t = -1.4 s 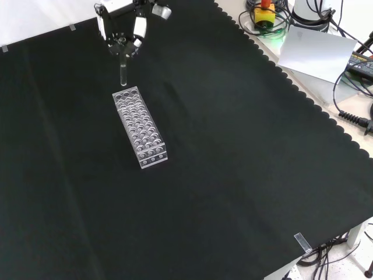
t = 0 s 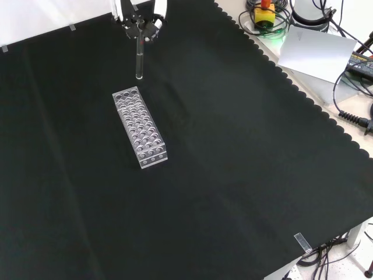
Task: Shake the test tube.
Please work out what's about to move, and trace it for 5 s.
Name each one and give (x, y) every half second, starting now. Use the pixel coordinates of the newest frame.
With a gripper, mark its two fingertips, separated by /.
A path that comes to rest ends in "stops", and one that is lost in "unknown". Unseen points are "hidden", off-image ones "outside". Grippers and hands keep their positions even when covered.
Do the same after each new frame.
clear test tube: (140, 52) (131, 33) (123, 15) (120, 9) (127, 22) (133, 35) (137, 39) (133, 31) (127, 24) (125, 21) (123, 17)
robot gripper: (136, 34)/(145, 33) outside outside outside outside outside (133, 24)/(141, 23) (129, 14)/(137, 14) (123, 9)/(131, 8) (121, 5)/(129, 6) (119, 2)/(127, 3)

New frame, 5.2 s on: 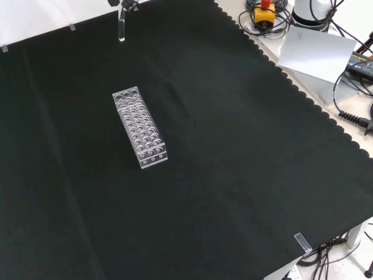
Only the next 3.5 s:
clear test tube: (122, 16) (133, 32) (145, 37) (138, 28) (131, 18) (130, 17) (131, 20) (132, 22)
robot gripper: (118, 1)/(126, 2) (129, 15)/(136, 15) (141, 20)/(149, 20) (134, 11)/(142, 11) (127, 2)/(135, 2) (127, 2)/(135, 2) (127, 3)/(136, 4) (128, 5)/(136, 6)

